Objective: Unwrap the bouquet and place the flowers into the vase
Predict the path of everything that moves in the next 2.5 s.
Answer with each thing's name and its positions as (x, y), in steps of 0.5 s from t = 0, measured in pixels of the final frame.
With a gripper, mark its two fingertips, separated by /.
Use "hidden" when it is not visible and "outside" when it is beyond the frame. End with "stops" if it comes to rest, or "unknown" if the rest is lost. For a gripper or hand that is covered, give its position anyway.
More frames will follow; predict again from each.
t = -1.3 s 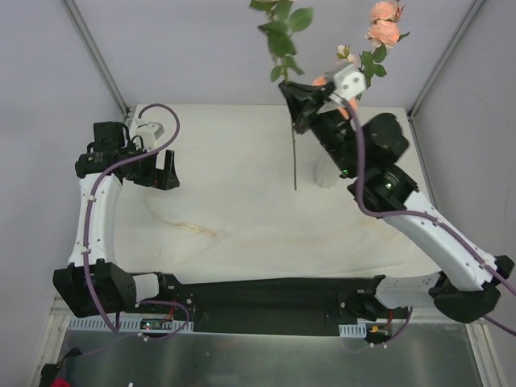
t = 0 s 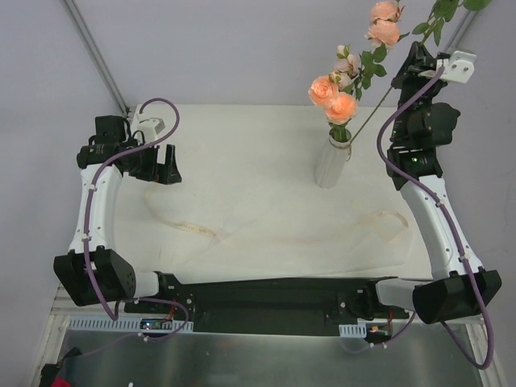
leafy long-stemmed peach rose: (426, 44) (421, 43) (417, 42) (398, 52) (385, 60) (376, 66)
robot's right gripper: (418, 42)/(419, 42) (426, 30)/(427, 31) (416, 33)/(417, 33) (391, 56)/(392, 57) (347, 102)/(374, 103) (343, 157)/(376, 158)

